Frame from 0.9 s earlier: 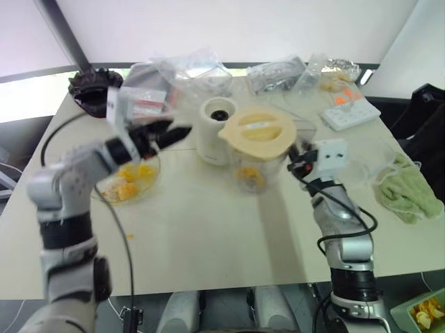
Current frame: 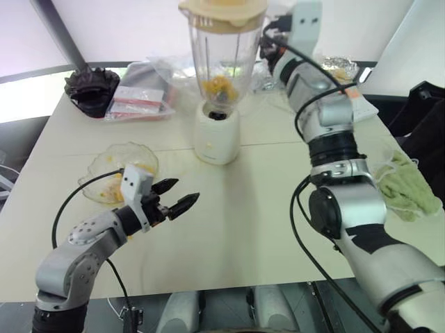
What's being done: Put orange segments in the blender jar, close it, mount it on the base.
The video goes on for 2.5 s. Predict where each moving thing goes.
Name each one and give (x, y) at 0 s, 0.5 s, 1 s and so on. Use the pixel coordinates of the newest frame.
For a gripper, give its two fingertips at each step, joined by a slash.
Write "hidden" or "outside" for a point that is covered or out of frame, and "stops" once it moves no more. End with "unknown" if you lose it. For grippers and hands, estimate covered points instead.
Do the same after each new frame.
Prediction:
clear blender jar with beige lid: (223, 47) (216, 54) (211, 55) (214, 59) (216, 67) (212, 67)
right gripper: (260, 40)/(267, 37) (251, 50)/(258, 47) (246, 53)/(253, 51) (248, 58)/(256, 55) (248, 67)/(260, 63) (242, 71)/(268, 65)

